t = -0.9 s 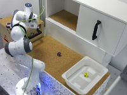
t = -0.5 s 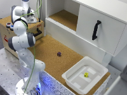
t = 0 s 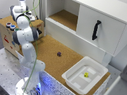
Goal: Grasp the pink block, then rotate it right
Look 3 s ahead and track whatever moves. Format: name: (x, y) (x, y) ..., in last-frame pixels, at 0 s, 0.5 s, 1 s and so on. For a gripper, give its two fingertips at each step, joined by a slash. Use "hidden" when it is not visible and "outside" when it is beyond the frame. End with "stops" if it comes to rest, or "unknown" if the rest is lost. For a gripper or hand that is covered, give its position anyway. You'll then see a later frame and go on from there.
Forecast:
gripper: (28, 23)/(22, 24) (27, 23)/(22, 24) (26, 23)/(23, 24) (26, 22)/(24, 22) (27, 21)/(24, 21) (26, 21)/(23, 20) (28, 21)/(26, 21)

